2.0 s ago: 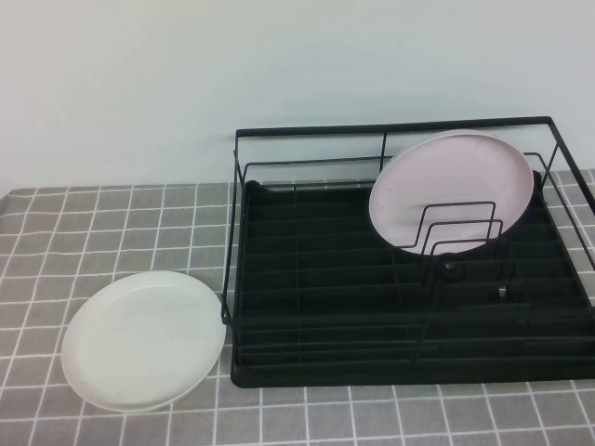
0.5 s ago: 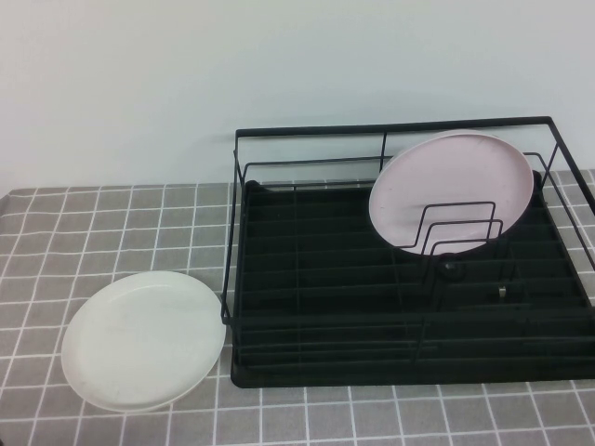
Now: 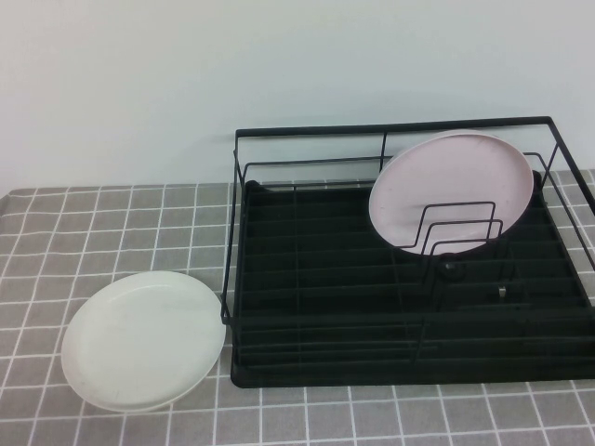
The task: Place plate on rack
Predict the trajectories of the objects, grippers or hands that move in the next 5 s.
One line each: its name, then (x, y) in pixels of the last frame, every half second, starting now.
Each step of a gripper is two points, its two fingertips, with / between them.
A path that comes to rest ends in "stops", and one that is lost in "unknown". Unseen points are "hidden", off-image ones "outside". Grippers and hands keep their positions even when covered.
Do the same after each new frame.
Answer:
white plate: (143, 341) (143, 341) (143, 341) (143, 341) (143, 341) (143, 341) (143, 341) (142, 335) (141, 324) (138, 279) (187, 226)
robot's left gripper: outside (16, 421)/(16, 421) outside outside (75, 209)/(75, 209) (57, 265)/(60, 264) (49, 283)/(69, 276) (82, 297)/(93, 293) (91, 298)/(91, 298) (56, 230)/(56, 230) (84, 154)/(84, 154)
robot's right gripper: outside outside outside outside (587, 346)/(587, 345) (574, 348)/(574, 348) (574, 349)/(574, 349) (573, 349)/(573, 349) (572, 352)/(573, 352) (570, 359)/(570, 359) (554, 301)/(556, 300)

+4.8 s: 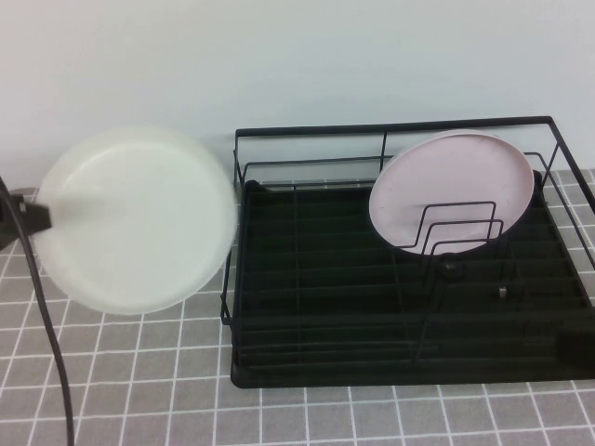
white plate: (135, 221) (266, 232) (372, 267) (370, 268) (369, 269) (408, 231) (446, 192) (484, 153) (478, 174) (472, 195) (469, 208)
robot's left gripper: (57, 170)/(57, 170) (173, 169)/(173, 169) (266, 186)/(266, 186) (266, 189)/(266, 189) (267, 189)/(267, 189) (275, 162)/(323, 149) (280, 143)/(284, 143) (153, 158)/(153, 158) (144, 161)/(144, 161) (146, 163)/(146, 163) (147, 165)/(147, 165)
robot's right gripper: (557, 336)/(557, 335) (551, 291)/(561, 286) (518, 292)/(532, 287) (479, 263)/(492, 258) (458, 268)/(464, 263) (451, 264)/(451, 264) (530, 126)/(531, 125) (544, 108)/(544, 108) (519, 117)/(519, 117) (494, 171)/(499, 141) (489, 158)/(504, 114)

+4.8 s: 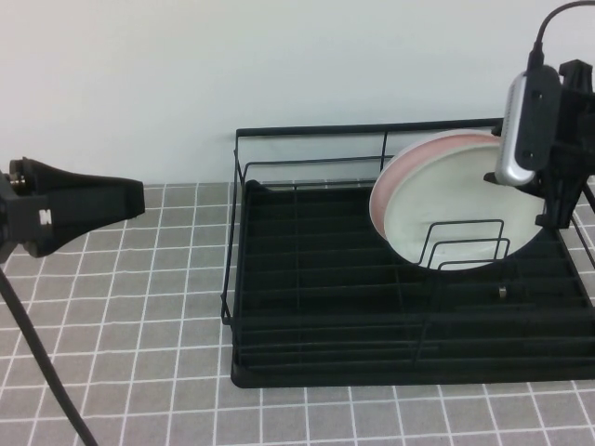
robot's left gripper: (147, 165)/(147, 165) (155, 209)/(155, 209) outside outside (41, 384)/(41, 384) outside outside stops
robot's right gripper: (488, 169)/(497, 126) (523, 106)/(524, 105) outside outside outside outside outside outside outside outside outside

